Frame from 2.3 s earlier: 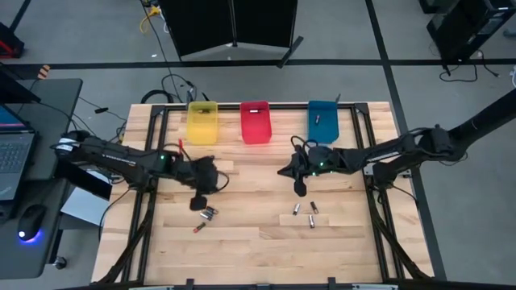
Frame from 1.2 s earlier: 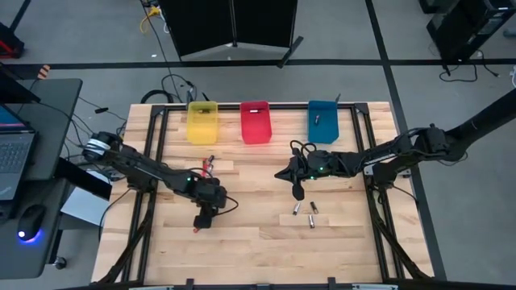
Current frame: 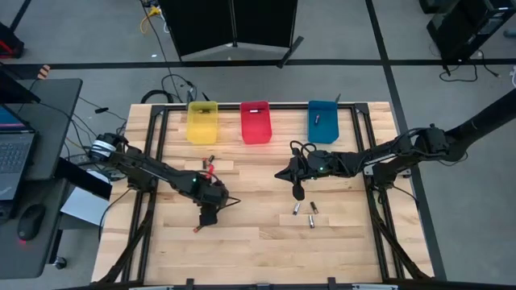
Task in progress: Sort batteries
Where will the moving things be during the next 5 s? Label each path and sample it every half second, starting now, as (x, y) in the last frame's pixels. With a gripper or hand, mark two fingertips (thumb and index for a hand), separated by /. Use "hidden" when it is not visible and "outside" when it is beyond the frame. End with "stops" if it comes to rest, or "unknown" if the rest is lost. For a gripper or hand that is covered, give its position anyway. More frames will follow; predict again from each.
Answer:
robot's left gripper: (211, 202)/(212, 209) (211, 200)/(212, 207) (213, 196)/(213, 198) (215, 153)/(215, 155) (202, 122)/(204, 124) (204, 128)/(205, 129) (205, 127)/(208, 130) (205, 116)/(209, 119) (225, 126)/(225, 126) (229, 136)/(230, 137) (229, 136)/(230, 137)
robot's right gripper: (275, 177)/(275, 176) (275, 177)/(275, 176) (275, 177)/(275, 176) (276, 177)/(276, 176) (276, 177)/(276, 176) (276, 177)/(276, 176) (276, 177)/(276, 176) (277, 177)/(277, 174) (289, 176)/(289, 175) (299, 172)/(303, 168) (299, 172)/(303, 168)

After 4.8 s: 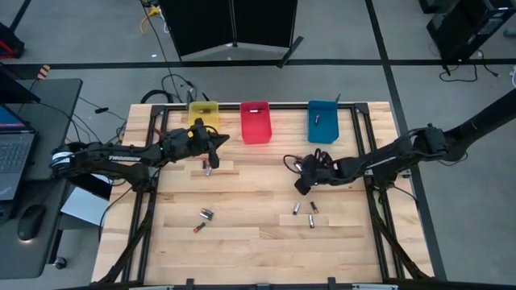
black and silver battery: hidden hidden (287, 177) (265, 146) hidden hidden hidden hidden hidden (250, 138) (250, 138)
robot's left gripper: (229, 136)/(230, 137) (229, 137)/(230, 138) (229, 138)/(230, 139) (231, 139)/(231, 140) (231, 139)/(231, 140) (231, 140)/(231, 141) (231, 140)/(231, 141) (231, 140)/(231, 141) (229, 146)/(230, 147) (232, 163)/(233, 164) (214, 190)/(215, 191)
robot's right gripper: (299, 172)/(303, 168) (297, 172)/(301, 168) (289, 181)/(290, 178) (263, 140)/(264, 138) (258, 126)/(259, 124) (258, 129)/(258, 127) (257, 131)/(259, 126) (252, 124)/(253, 120) (259, 146)/(259, 146) (281, 181)/(282, 181) (284, 183)/(284, 182)

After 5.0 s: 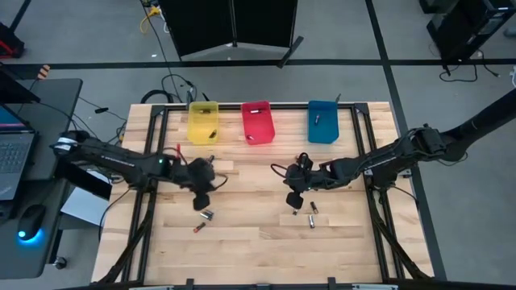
red and black battery: (199, 227) (199, 227) hidden hidden hidden hidden (249, 174) (255, 158) (265, 159) (271, 157) (275, 151)
robot's left gripper: (214, 190)/(215, 191) (193, 223)/(194, 224) (193, 228)/(198, 233) (193, 226)/(198, 232) (196, 229)/(197, 231) (216, 212)/(216, 213) (247, 173)/(248, 174) (256, 160)/(256, 162) (266, 162)/(266, 163) (270, 162)/(270, 164) (269, 154)/(270, 162)
robot's right gripper: (284, 183)/(284, 182) (284, 180)/(284, 179) (284, 179)/(284, 178) (284, 179)/(284, 178) (284, 179)/(284, 179) (284, 185)/(284, 184) (275, 178)/(276, 178) (265, 167)/(266, 161) (265, 162)/(266, 153) (265, 159)/(266, 156) (272, 150)/(273, 147)

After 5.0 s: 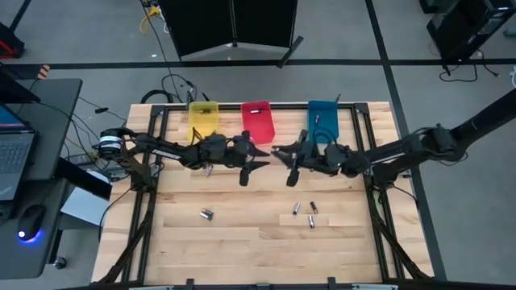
red and black battery: (275, 151) hidden hidden hidden hidden hidden (331, 122) stops
robot's left gripper: (269, 154)/(270, 162) (265, 151)/(266, 159) (260, 155)/(260, 163) stops
robot's right gripper: (272, 150)/(273, 147) (309, 115)/(312, 113) (317, 114)/(319, 113) (319, 120)/(321, 120) (319, 121)/(323, 120) (320, 114)/(328, 110) (308, 150)/(310, 145) (308, 203)/(306, 193) (301, 209)/(295, 200) (300, 209)/(295, 201) (299, 208)/(296, 204)

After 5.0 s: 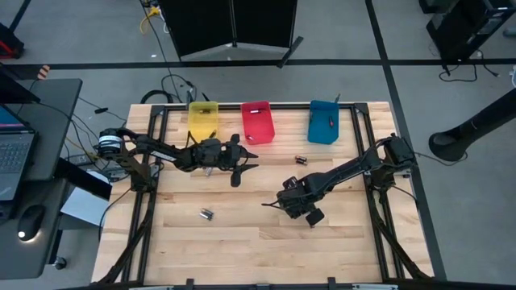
robot's left gripper: (259, 157)/(259, 165) (259, 157)/(259, 165) (259, 157)/(259, 165) (258, 158)/(258, 165) (259, 158)/(259, 165) (247, 154)/(247, 162) (237, 152)/(238, 160) stops
robot's right gripper: (299, 208)/(296, 204) (299, 207)/(296, 201) (297, 217)/(300, 208) (293, 215)/(298, 209) (295, 211)/(296, 208) (284, 182)/(285, 180) (265, 133)/(266, 130) (259, 122)/(259, 120) (254, 127)/(254, 125) stops

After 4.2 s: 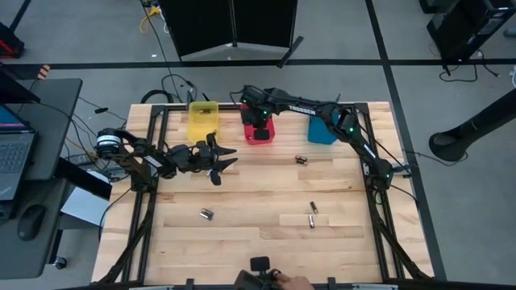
human hand: (276, 284)/(276, 275) (278, 286)/(279, 277) (280, 287)/(282, 279) (282, 288)/(285, 280) (282, 288)/(285, 279) (283, 287)/(285, 277) outside outside outside outside outside
robot's left gripper: (237, 151)/(238, 158) (237, 151)/(238, 158) (237, 151)/(238, 158) (237, 151)/(238, 158) (237, 151)/(238, 159) (237, 151)/(238, 159) (237, 151)/(238, 158) (238, 154)/(239, 161) (238, 158)/(238, 163) (224, 161)/(224, 162) (213, 156)/(217, 160)
robot's right gripper: (255, 127)/(255, 125) (254, 129)/(254, 127) (257, 127)/(258, 125) (258, 126)/(260, 124) (259, 131)/(260, 128) (259, 133)/(262, 126) (253, 126)/(253, 125) (260, 140)/(260, 140) (270, 151)/(270, 150) stops

